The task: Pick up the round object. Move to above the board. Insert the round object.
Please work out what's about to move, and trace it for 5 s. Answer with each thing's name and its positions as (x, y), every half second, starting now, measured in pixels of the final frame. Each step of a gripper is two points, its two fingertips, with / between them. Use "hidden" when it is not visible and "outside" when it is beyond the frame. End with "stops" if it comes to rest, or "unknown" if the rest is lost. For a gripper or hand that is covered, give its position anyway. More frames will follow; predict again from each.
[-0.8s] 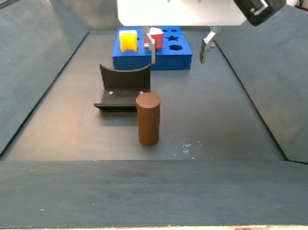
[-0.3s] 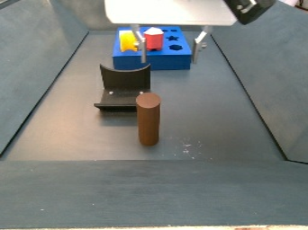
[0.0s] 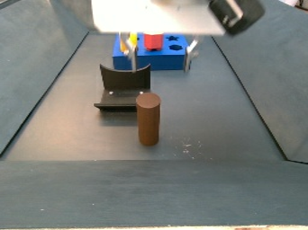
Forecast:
brown cylinder: (148, 119) (148, 119) (149, 119) (150, 119) (152, 119) (154, 118) (150, 110) (141, 95) (134, 67) (137, 41) (149, 25)
gripper: (137, 72)/(181, 73) (122, 94)/(168, 94) (121, 117)/(167, 117) (126, 116)/(172, 116) (141, 116)/(161, 116) (143, 113)/(164, 113) (141, 110)/(162, 110) (129, 88)/(153, 90) (120, 59)/(148, 60) (125, 30)/(152, 30) (141, 11)/(162, 10)

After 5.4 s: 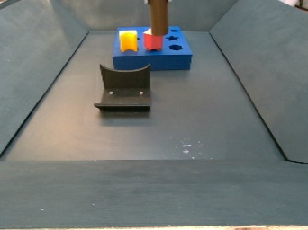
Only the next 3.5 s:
brown cylinder: (159, 12) (165, 4) (169, 0) (166, 6) (160, 12) (155, 19) (153, 24) (152, 27)
gripper: (150, 1)/outside outside outside outside (148, 8)/(160, 8) (147, 17)/(159, 16) (146, 19)/(158, 18) (148, 28)/(159, 28)

